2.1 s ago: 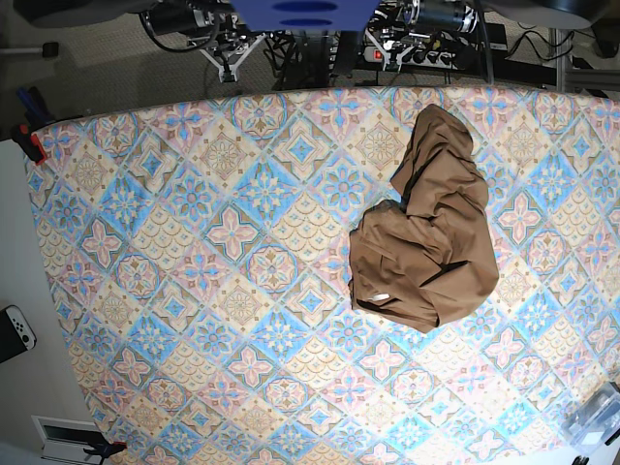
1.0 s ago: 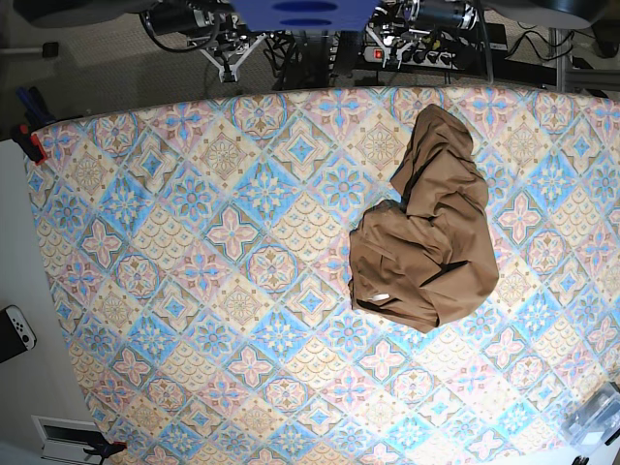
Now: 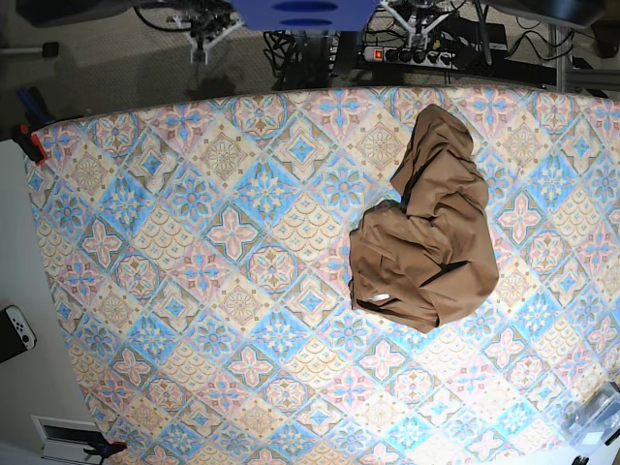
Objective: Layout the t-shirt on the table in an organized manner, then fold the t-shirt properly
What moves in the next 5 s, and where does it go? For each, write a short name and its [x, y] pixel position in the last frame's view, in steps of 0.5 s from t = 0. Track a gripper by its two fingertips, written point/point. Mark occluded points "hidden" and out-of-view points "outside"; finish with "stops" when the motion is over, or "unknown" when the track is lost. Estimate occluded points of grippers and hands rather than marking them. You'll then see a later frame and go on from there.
brown t-shirt: [429, 235] [429, 235] [429, 235] [429, 235] [429, 235] [429, 235] [429, 235] [422, 236] [409, 237] [360, 233] [334, 231]
robot's left gripper: [408, 34]/[407, 34] [426, 46]/[425, 46] [428, 52]/[427, 52] [445, 78]/[444, 78] [465, 142]/[463, 142] [499, 177]/[472, 179] [469, 202]/[442, 198] [446, 202]/[420, 197] [405, 204]/[403, 203] [317, 232]/[315, 231] [287, 185]/[285, 183]
robot's right gripper: [214, 33]/[214, 33] [198, 33]/[198, 33] [189, 34]/[189, 34] [178, 51]/[178, 51] [177, 93]/[177, 93] [223, 91]/[209, 92] [259, 121]/[244, 125] [290, 142]/[276, 148] [274, 149]/[259, 154] [260, 154]/[245, 158] [210, 162]/[196, 163]

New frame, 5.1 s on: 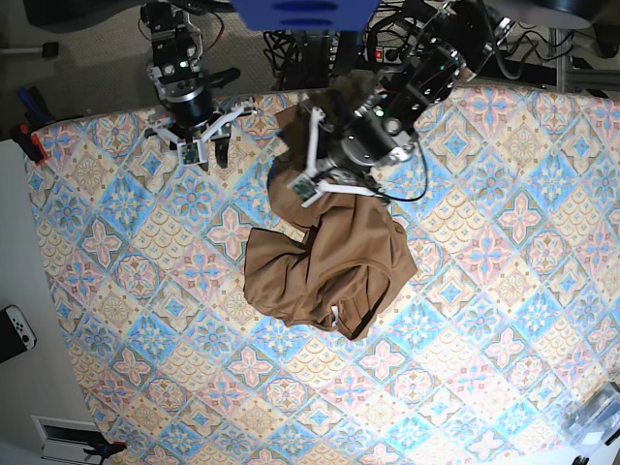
robot's left gripper: [306, 178]/[305, 176] [356, 202]/[332, 184] [422, 202]/[395, 192] [420, 181]/[394, 171] stops
robot's right gripper: [214, 157]/[199, 158] [214, 151]/[199, 152] [229, 195]/[214, 199] [230, 209]/[217, 213] [239, 232]/[227, 235] [269, 224]/[257, 229] [273, 223]/[261, 228] [262, 242]/[236, 249] [284, 238]/[261, 238] [270, 258]/[246, 258] [266, 234]/[245, 233]

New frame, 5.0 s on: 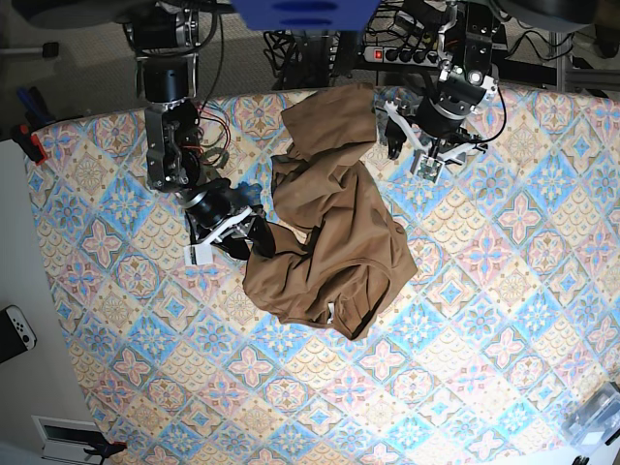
brown t-shirt: [332, 226] [332, 226] [308, 234] [276, 243] [248, 247] [226, 250] [226, 250] [227, 254] [237, 269] [244, 263] [252, 257]
robot's left gripper: [420, 176]/[393, 166] [420, 176]/[393, 166] [419, 176]/[392, 166] [416, 176]/[388, 165] [352, 182]/[327, 165] [300, 211]/[278, 190] [319, 209]/[299, 190] [286, 208]/[286, 207] [329, 268]/[328, 268] [414, 265]/[413, 264] [432, 211]/[431, 211]
robot's right gripper: [266, 234]/[245, 233] [304, 221]/[283, 225] [260, 226]/[259, 226] [174, 259]/[174, 258] [107, 254]/[106, 254] [121, 245]/[120, 244] [123, 234]/[122, 234] [123, 233]/[122, 233] [123, 233]/[123, 233] [122, 228]/[122, 227] [150, 185]/[149, 185]

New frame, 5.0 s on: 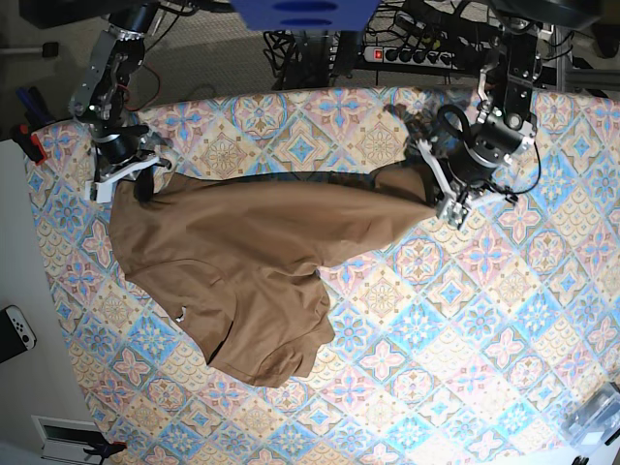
brown t-shirt: [252, 257] [266, 276] [279, 282] [282, 283] [283, 283] [282, 283] [282, 283] [274, 260] [264, 231] [243, 207] [229, 205]
robot's left gripper: [432, 211]/[431, 211] [436, 305]/[435, 305] [449, 304]/[416, 291] [411, 248]/[381, 229] [429, 257]/[399, 242] [425, 254]/[399, 242] [419, 268]/[418, 268] [419, 231]/[418, 230] [410, 127]/[409, 126] [420, 105]/[419, 104] [450, 140]/[449, 140]
robot's right gripper: [150, 185]/[149, 185] [147, 280]/[146, 280] [158, 254]/[158, 254] [155, 255]/[155, 255] [156, 255]/[156, 255] [157, 255]/[156, 255] [157, 255]/[156, 255] [149, 233]/[148, 233] [121, 173]/[120, 173] [114, 150]/[113, 150] [86, 144]/[85, 143]

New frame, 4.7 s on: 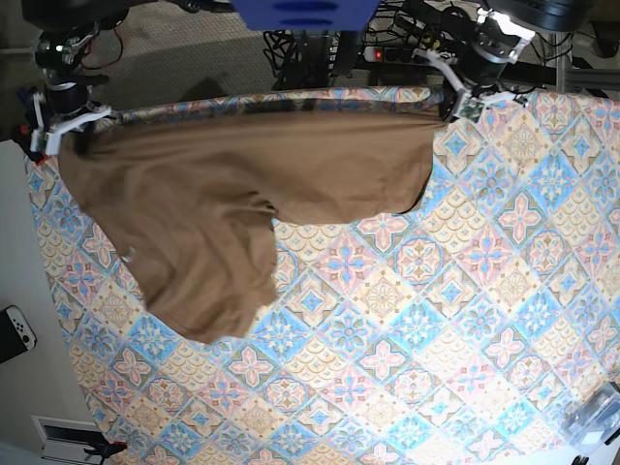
brown t-shirt: [234, 200] [230, 209] [243, 227] [238, 233] [233, 235] [245, 237] [266, 245] stops
robot's left gripper: [449, 126]/[448, 125] [450, 170]/[448, 169] [447, 281]/[445, 281] [474, 313]/[473, 313] [482, 285]/[480, 285] [447, 309]/[446, 309] [450, 290]/[449, 290] [462, 278]/[451, 280] [463, 259]/[446, 261] [414, 242]/[394, 236] [393, 197]/[373, 190]
robot's right gripper: [88, 138]/[88, 138] [96, 147]/[96, 146] [47, 266]/[47, 266] outside outside [42, 357]/[41, 357] [158, 368]/[157, 368] [239, 397]/[219, 397] [229, 387]/[205, 387] [133, 319]/[108, 314] [112, 246]/[86, 243]

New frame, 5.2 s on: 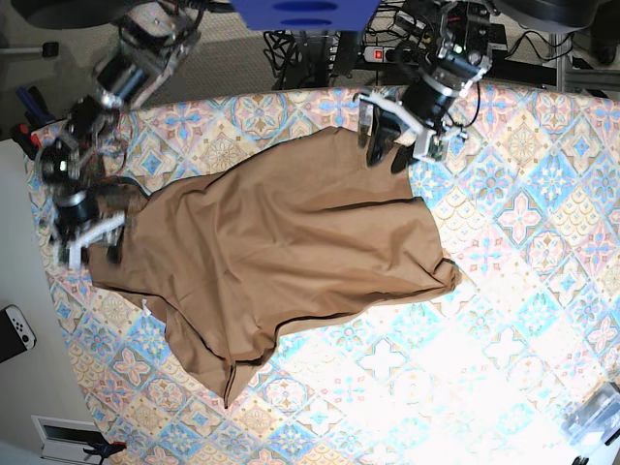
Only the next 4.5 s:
brown t-shirt: [267, 249] [267, 249] [267, 249] [267, 249] [267, 249] [267, 248] [267, 247] [266, 249] [264, 253] [258, 263]
robot's left gripper: [393, 177]/[373, 171] [394, 177]/[373, 170] [395, 177]/[375, 170] [399, 177]/[379, 170] [405, 170]/[385, 164] [438, 166]/[422, 167] [413, 166]/[398, 168] [377, 171]/[375, 171] [432, 183]/[431, 183] [430, 264]/[429, 265]
robot's right gripper: [113, 248]/[87, 245] [79, 199]/[56, 190] [108, 187]/[88, 178] [112, 188]/[95, 180] [106, 183]/[106, 183] [107, 183]/[106, 183] [107, 182]/[106, 182] [105, 172]/[104, 172] [99, 169]/[99, 169] [99, 169]/[99, 169]

